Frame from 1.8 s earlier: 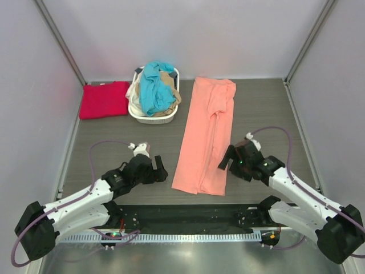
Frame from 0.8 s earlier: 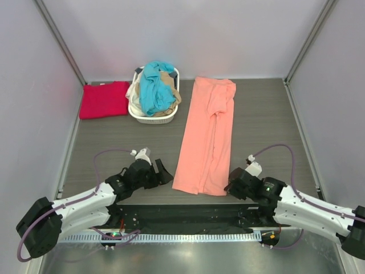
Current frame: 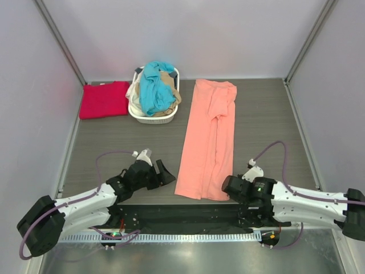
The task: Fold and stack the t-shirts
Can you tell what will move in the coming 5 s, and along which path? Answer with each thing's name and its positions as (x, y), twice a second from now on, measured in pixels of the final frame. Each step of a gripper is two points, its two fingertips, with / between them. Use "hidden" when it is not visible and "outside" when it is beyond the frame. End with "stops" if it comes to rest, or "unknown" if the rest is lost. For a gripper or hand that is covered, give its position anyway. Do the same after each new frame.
salmon pink t-shirt: (209, 141) (210, 141) (210, 141) (211, 130) (213, 122) (214, 118) stops
robot's left gripper: (163, 182)/(175, 178) (176, 191)/(184, 189) (178, 193)/(178, 193) (185, 162)/(185, 162) (191, 127)/(191, 127) (193, 114)/(193, 114) (194, 115)/(194, 115) (182, 105)/(194, 102) (185, 137)/(195, 135) (185, 144)/(195, 142) (186, 149)/(194, 147)
robot's right gripper: (230, 194)/(230, 194) (231, 195)/(231, 196) (231, 194)/(231, 194) (233, 170)/(233, 170) (242, 132)/(242, 133) (239, 124)/(240, 124) (236, 121)/(236, 121) (234, 101)/(249, 109) (208, 122)/(219, 127) (220, 106)/(234, 113) (234, 147)/(246, 154)

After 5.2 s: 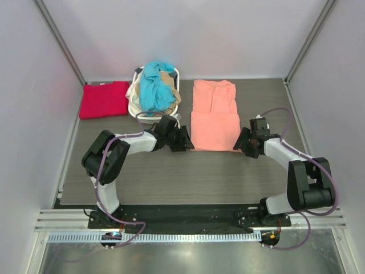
salmon pink t-shirt: (216, 116) (216, 116) (215, 120) (212, 138) (212, 141) (212, 138) (210, 136) stops
robot's left gripper: (187, 150)/(194, 147) (190, 149)/(195, 148) (191, 151)/(191, 151) (190, 164)/(190, 164) (185, 144)/(185, 144) (184, 127)/(184, 126) (184, 118)/(184, 118) (178, 106)/(192, 100) (182, 114)/(194, 111) (186, 114)/(193, 113) (189, 113)/(190, 112)
robot's right gripper: (235, 148)/(246, 154) (238, 149)/(242, 151) (243, 148)/(243, 148) (251, 162)/(251, 162) (250, 144)/(250, 144) (244, 125)/(244, 125) (240, 115)/(240, 115) (232, 100)/(245, 109) (223, 113)/(235, 120) (226, 113)/(239, 120) (227, 120)/(240, 126)

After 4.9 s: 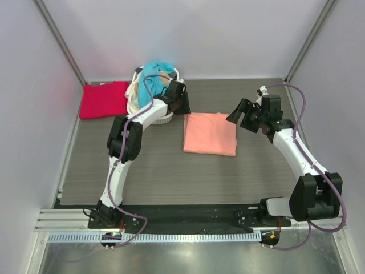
salmon pink t-shirt: (210, 134) (209, 133) (206, 131) (210, 133) (220, 138) (225, 140) (225, 140) (225, 140) (212, 148) (174, 160) (150, 161)
robot's left gripper: (187, 113)/(191, 112) (190, 112)/(190, 111) (179, 107)/(192, 104) (165, 120)/(180, 116) (176, 136)/(190, 132) (195, 134)/(207, 131) (198, 128)/(209, 126) (203, 127)/(207, 127) (193, 138)/(193, 138) (151, 149)/(152, 149) (127, 150)/(128, 150)
robot's right gripper: (227, 119)/(240, 125) (227, 121)/(240, 127) (224, 123)/(236, 129) (199, 128)/(208, 135) (217, 139)/(231, 145) (218, 123)/(233, 129) (218, 129)/(233, 135) (219, 131)/(233, 137) (219, 133)/(233, 139) (189, 117)/(203, 121) (165, 107)/(175, 108)

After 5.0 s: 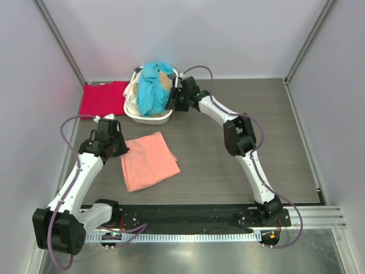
salmon pink t-shirt: (148, 162) (138, 154) (126, 120) (119, 104) (116, 98) (115, 95) (111, 90) (103, 82) (102, 87) (102, 94) (102, 94)
white laundry basket with clothes: (151, 94) (164, 101) (205, 100) (209, 101) stops
robot's left gripper: (126, 150)/(126, 150) (120, 136)/(120, 136) (117, 103)/(118, 103) (110, 85)/(110, 85) (106, 79)/(106, 79) (105, 76)/(106, 76) (102, 73)/(102, 72) (91, 63)/(92, 63) (82, 94)/(97, 86) (94, 76)/(110, 70) (124, 99)/(136, 100)
robot's right gripper: (166, 108)/(175, 109) (187, 108)/(189, 108) (225, 111)/(241, 117) (230, 127)/(247, 135) (226, 132)/(243, 139) (225, 131)/(242, 138) (224, 131)/(241, 137) (224, 131)/(241, 137) stops

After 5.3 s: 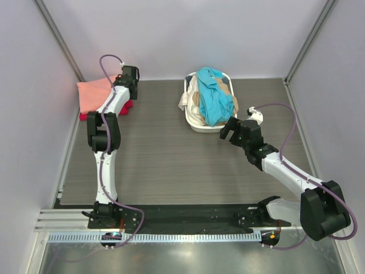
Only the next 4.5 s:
robot's left gripper: (120, 97)/(130, 97) (120, 96)/(125, 96) (123, 96)/(123, 96) (124, 97)/(124, 97) (119, 92)/(132, 93) (123, 97)/(127, 98) (123, 100)/(123, 100) (116, 97)/(116, 97) (111, 106)/(127, 106) (126, 111)/(143, 108)

